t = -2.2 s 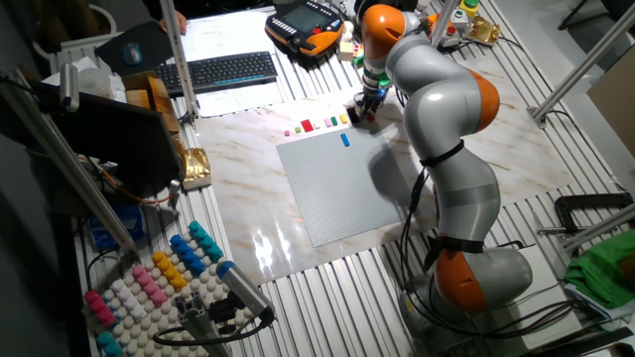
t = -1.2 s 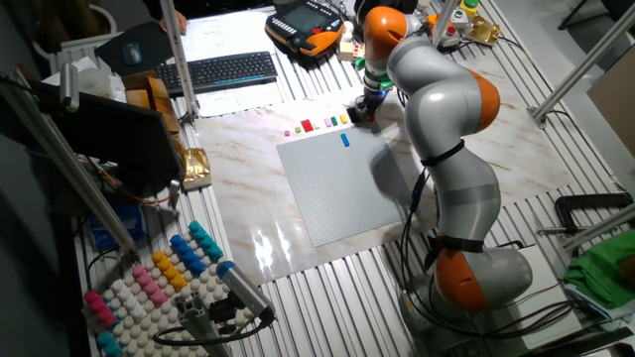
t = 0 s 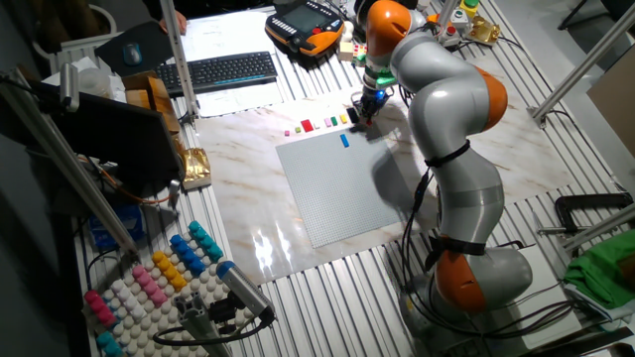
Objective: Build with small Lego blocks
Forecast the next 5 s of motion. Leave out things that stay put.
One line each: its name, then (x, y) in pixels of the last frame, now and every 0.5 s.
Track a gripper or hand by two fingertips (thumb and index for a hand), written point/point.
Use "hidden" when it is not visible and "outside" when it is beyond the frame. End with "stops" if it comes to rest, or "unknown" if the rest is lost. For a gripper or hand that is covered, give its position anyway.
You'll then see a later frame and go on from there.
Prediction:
narrow red Lego brick: (368, 120) (364, 127) (359, 135) (355, 140) stops
robot gripper: (364, 120)/(371, 119) (359, 128)/(366, 127) (355, 135)/(362, 134) (351, 140)/(358, 139) stops

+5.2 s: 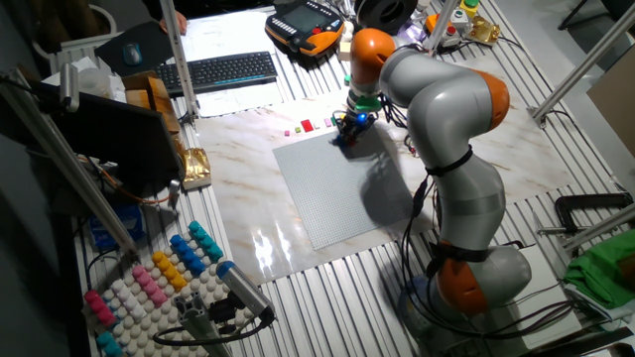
robot gripper: (347, 140)/(354, 139) (347, 137)/(354, 136) (347, 137)/(354, 136) (347, 139)/(354, 138) (347, 140)/(355, 139) (344, 133)/(357, 132) (346, 121)/(360, 121) stops

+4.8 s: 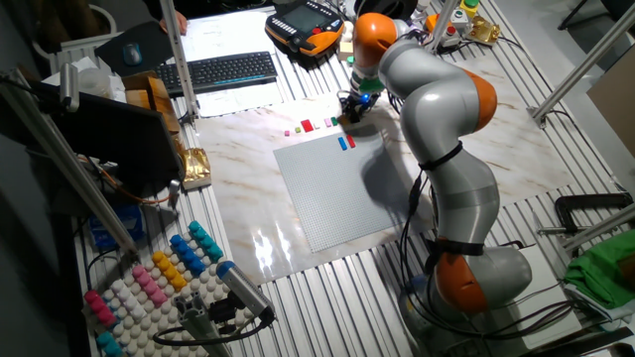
robot gripper: (346, 118)/(358, 120) (346, 119)/(358, 121) (346, 119)/(357, 121) (346, 120)/(357, 121) (346, 120)/(356, 121) (345, 119)/(355, 120) (345, 117)/(355, 119) (345, 113)/(355, 115) (346, 110)/(356, 112) (347, 106)/(358, 108) (349, 100)/(361, 103)
human hand: (186, 22)/(184, 33) (186, 22)/(184, 33) (186, 22)/(184, 33) (186, 22)/(184, 33) (186, 22)/(184, 33) (186, 22)/(184, 33) (186, 22)/(184, 33) (186, 22)/(184, 33) (211, 35)/(213, 49) (243, 62)/(247, 78) (259, 94)/(260, 111)

